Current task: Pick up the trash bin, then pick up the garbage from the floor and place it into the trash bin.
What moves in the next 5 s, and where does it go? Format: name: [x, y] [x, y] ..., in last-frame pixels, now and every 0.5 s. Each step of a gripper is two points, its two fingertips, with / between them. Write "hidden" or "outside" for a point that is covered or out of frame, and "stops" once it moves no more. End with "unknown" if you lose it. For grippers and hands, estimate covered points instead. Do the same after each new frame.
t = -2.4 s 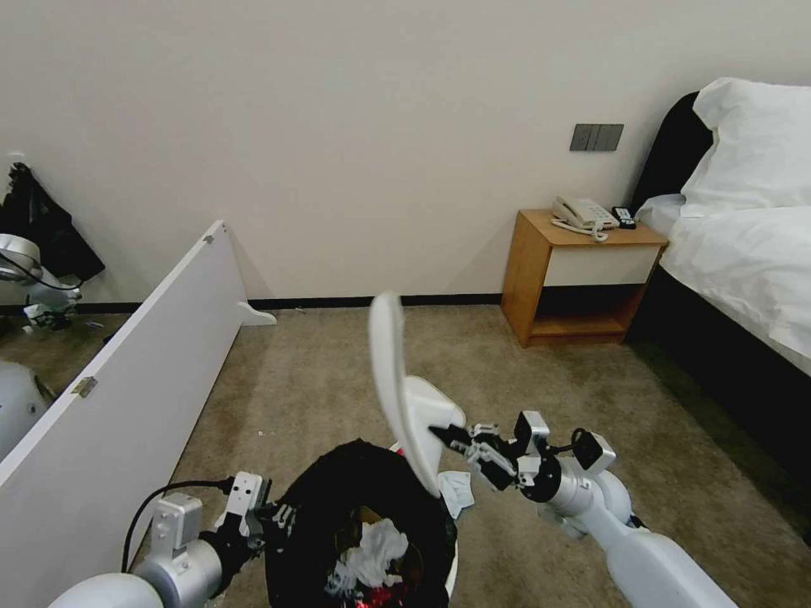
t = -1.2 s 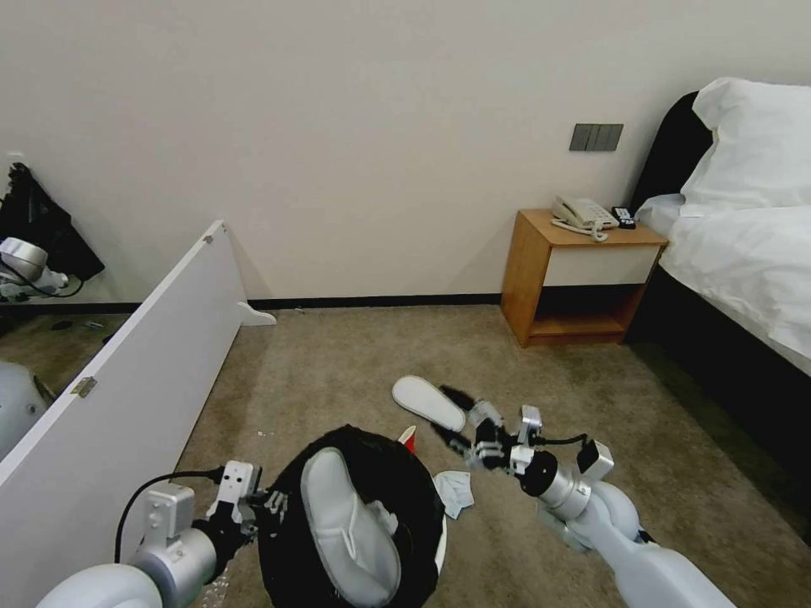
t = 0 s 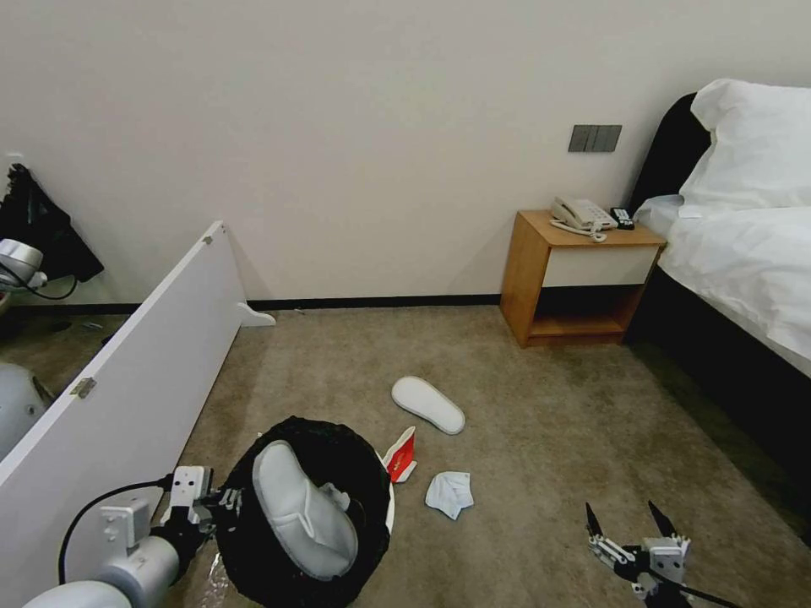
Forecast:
trash bin with black liner: [305, 516] [290, 520] [287, 529] [289, 535] [293, 531] [296, 528] [298, 527] [302, 528] stops
white slipper: [303, 512] [289, 518] [287, 529] [289, 536] [292, 533] [295, 531] [297, 529] [300, 529] stops
robot's left gripper: [248, 480]/[250, 480] [229, 488]/[230, 488] [225, 498]/[227, 498] [230, 507]/[232, 507] [234, 505]/[236, 505] [237, 501]/[239, 501] [238, 499]/[240, 499] [240, 499]/[241, 499] [246, 500]/[248, 500] stops
robot's right gripper: [653, 509]/[590, 510] [596, 508]/[540, 505] [584, 503]/[528, 506] [632, 504]/[570, 505] [639, 513]/[575, 511] [635, 516]/[571, 515] [634, 519]/[570, 518] [621, 525]/[559, 528] [619, 526]/[558, 530] [611, 527]/[551, 533] [610, 524]/[550, 530]

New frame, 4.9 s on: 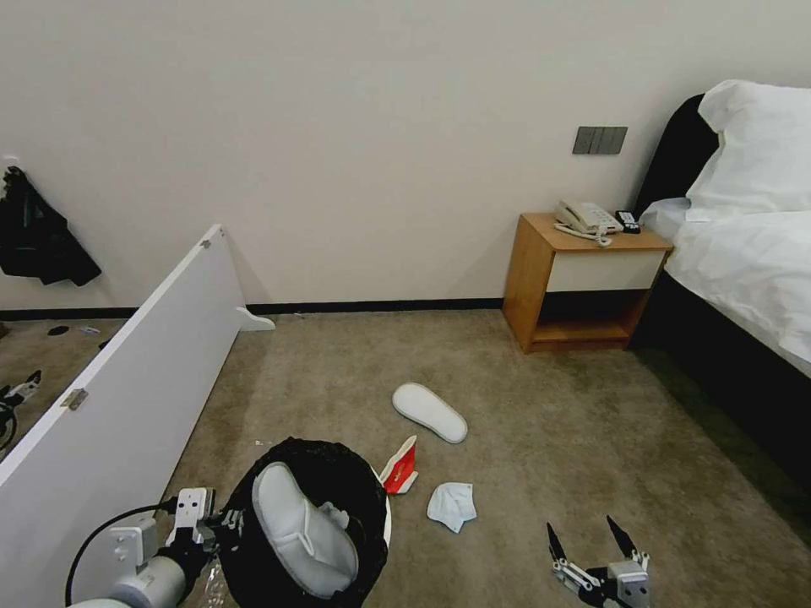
trash bin with black liner: [305, 531] [305, 531] [307, 527] [297, 529] [286, 532] [276, 537] [270, 538] [275, 537] [276, 537] [285, 534] [300, 529]
white slipper: [304, 532] [304, 531] [305, 528] [296, 531] [284, 536] [275, 541] [269, 543] [274, 542] [275, 541] [284, 539] [299, 535]
light blue face mask: [452, 505] [451, 519] [455, 537] [455, 538] [455, 538] [455, 538] [455, 538] [456, 538] [459, 536] [464, 486] [471, 404]
red and white paper bag: [399, 467] [398, 479] [399, 494] stops
robot's left gripper: [246, 501]/[248, 501] [247, 501]/[249, 501] [248, 498]/[250, 497] [243, 499]/[244, 499] [225, 507]/[227, 507] [211, 515]/[213, 515] [204, 519]/[205, 519] [209, 517]/[211, 517] [210, 516]/[212, 516] [213, 516]/[215, 516] [238, 501]/[240, 501]
robot's right gripper: [610, 525]/[550, 530] [610, 525]/[550, 531] [608, 523]/[549, 529] [586, 523]/[536, 526] [542, 521]/[502, 529] [484, 517]/[448, 532] [467, 534]/[430, 550] [477, 548]/[439, 562] [471, 551]/[456, 556] [470, 554]/[469, 554] [488, 437]/[487, 437]

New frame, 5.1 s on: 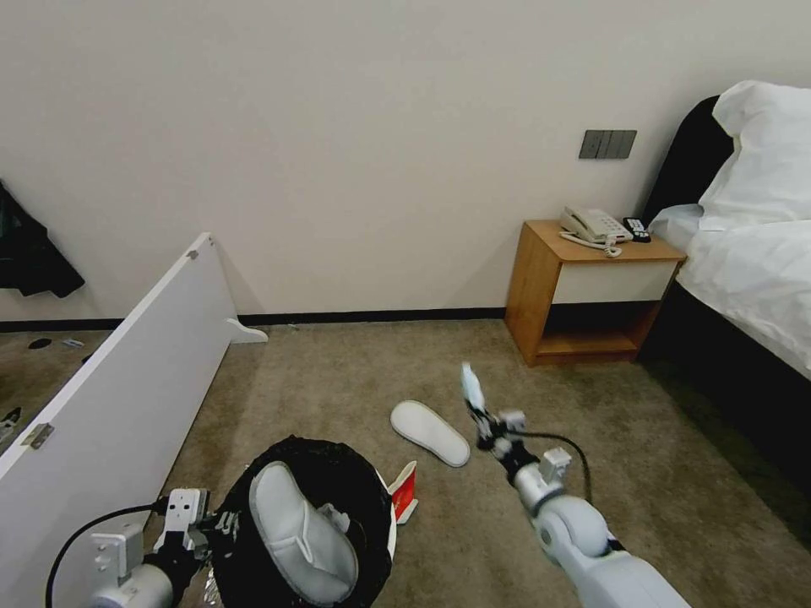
trash bin with black liner: [303, 528] [317, 537] [323, 544] [323, 544] [324, 543] [324, 543] [321, 541] [319, 539] [316, 537] [311, 529] [299, 523]
white slipper: [302, 535] [314, 543] [321, 548] [322, 547] [323, 548] [324, 550] [321, 547] [318, 545] [314, 542] [311, 535] [300, 529]
light blue face mask: [473, 388] [359, 410] [315, 435] [334, 470] [340, 483] [341, 489] [346, 506] [351, 523] [356, 540] [352, 531] [340, 523]
robot's left gripper: [242, 502]/[244, 502] [254, 508]/[255, 508] [264, 508]/[265, 509] [261, 509]/[262, 509] [267, 512]/[269, 512] [265, 512]/[267, 512] [263, 509]/[265, 509] [261, 511]/[262, 511] [255, 507]/[257, 507] [252, 497]/[254, 497] [243, 493]/[245, 493]
robot's right gripper: [474, 410]/[474, 410] [356, 430]/[356, 431] [306, 469]/[306, 469] [337, 505]/[337, 505] [326, 519]/[320, 528] [342, 505]/[317, 538] [365, 486]/[330, 532] [383, 420]/[349, 451] [439, 435]/[395, 447] [486, 469]/[447, 479] [586, 471]/[538, 472]

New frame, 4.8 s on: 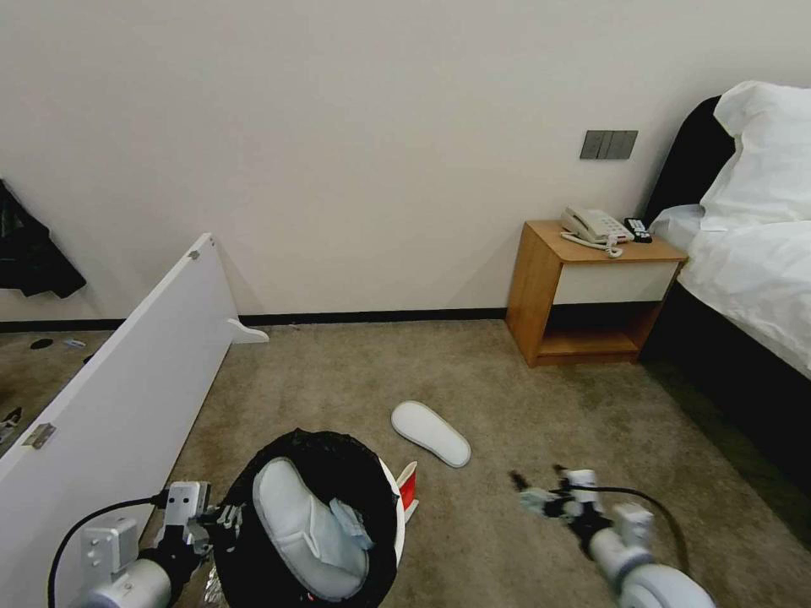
trash bin with black liner: [308, 524] [285, 521] [258, 516] [251, 513] [255, 513] [257, 513] [260, 513] [261, 513] stops
white slipper: [309, 531] [286, 525] [260, 515] [253, 511] [257, 512] [259, 512] [261, 512] [262, 512] [264, 511] stops
light blue face mask: [350, 526] [325, 519] [300, 509] [293, 505] [297, 505] [299, 505] [302, 505] [303, 505] [305, 505] [308, 505] [308, 512]
red and white paper bag: [399, 497] [399, 497] [399, 497] [399, 497] [398, 502] [397, 511] [397, 521] [397, 532] [397, 540] [397, 548] [397, 552]
robot's left gripper: [248, 496]/[249, 496] [226, 495]/[228, 495] [192, 484]/[193, 484] [191, 485]/[192, 485] [196, 486]/[197, 486] [198, 486]/[200, 485] [200, 486]/[201, 485] [202, 485]/[203, 485] [203, 484]/[204, 483] [206, 484]/[207, 484] [211, 494]/[212, 494]
robot's right gripper: [543, 472]/[500, 478] [628, 500]/[573, 502] [620, 512]/[566, 517] [613, 513]/[560, 519] [610, 519]/[558, 526] [608, 515]/[557, 523] [608, 515]/[557, 522] [606, 512]/[555, 520] [605, 511]/[555, 520] [608, 511]/[557, 519] [618, 512]/[569, 515]

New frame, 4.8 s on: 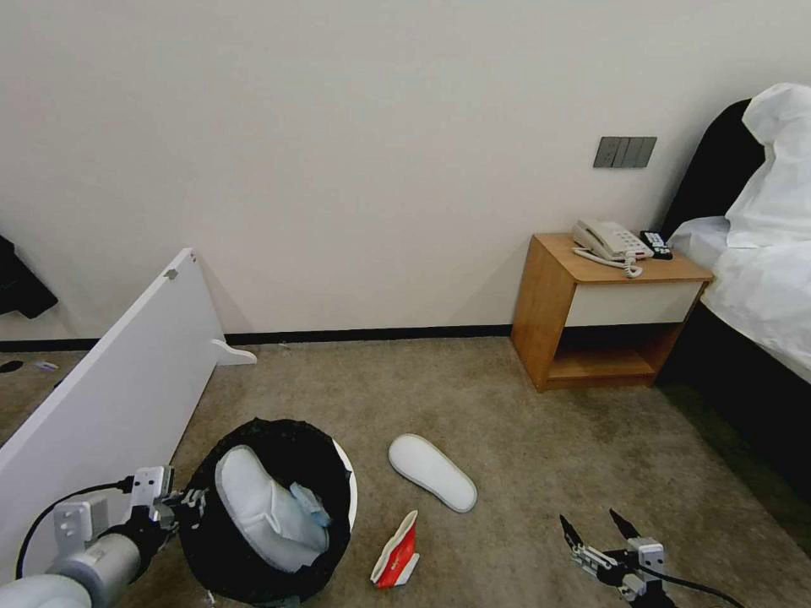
trash bin with black liner: [267, 513] [263, 524] [257, 527] [249, 527] [244, 521] [243, 510] [243, 507] stops
white slipper: [270, 510] [264, 525] [258, 529] [251, 527] [247, 519] [246, 508] [246, 504] stops
light blue face mask: [310, 505] [305, 522] [299, 526] [290, 524] [286, 516] [285, 505] [285, 502] stops
red and white paper bag: [397, 552] [397, 552] [397, 552] [397, 552] [397, 552] [397, 552] [397, 552] [397, 552] [397, 552] [397, 554] [406, 525]
robot's left gripper: [211, 482]/[212, 482] [206, 494]/[207, 494] [201, 499]/[202, 499] [194, 497]/[195, 497] [178, 486]/[180, 486] [190, 480]/[191, 479] [187, 477]/[188, 477] [188, 475]/[189, 475] stops
robot's right gripper: [614, 518]/[564, 522] [653, 494]/[601, 493] [650, 492]/[597, 493] [607, 462]/[562, 475] [528, 441]/[508, 480] [448, 473]/[458, 523] [402, 483]/[426, 528] [397, 499]/[424, 542] [384, 516]/[410, 555] [394, 544]/[406, 559] [394, 550]/[394, 551]

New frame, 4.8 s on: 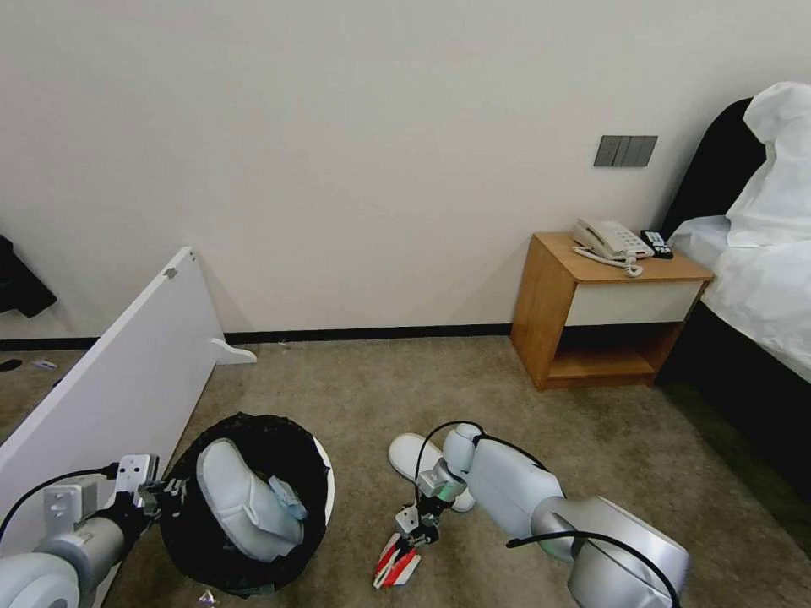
trash bin with black liner: [247, 505] [252, 501] [259, 501] [269, 506] [282, 515] [310, 514] [329, 521] [335, 523] [329, 522] [313, 512] [285, 504]
white slipper: [248, 502] [255, 498] [262, 498] [272, 503] [286, 514] [310, 513] [330, 523] [335, 527] [328, 526] [312, 512] [285, 504]
light blue face mask: [288, 499] [294, 496] [302, 496] [311, 502] [323, 514] [347, 514] [368, 524] [374, 530] [365, 532] [350, 519] [323, 510]
red and white paper bag: [398, 557] [419, 476] [457, 414] [498, 378] [449, 343] [360, 355] [312, 405] [316, 472] [333, 546] [326, 537] [300, 526]
robot's left gripper: [189, 472]/[191, 472] [194, 472]/[195, 472] [201, 469]/[203, 469] [216, 467]/[217, 467] [224, 480]/[225, 480] [257, 474]/[258, 474] [271, 474]/[272, 474] [281, 484]/[282, 484] [277, 482]/[278, 482] [258, 472]/[260, 472] [232, 468]/[233, 468]
robot's right gripper: [398, 557]/[399, 559] [382, 510]/[382, 510] [470, 407]/[470, 408] [521, 374]/[521, 374] [474, 341]/[474, 341] [379, 349]/[379, 349] [324, 397]/[324, 397] [313, 424]/[312, 440] [331, 419]/[330, 467] [386, 347]/[368, 386] [537, 371]/[493, 378]

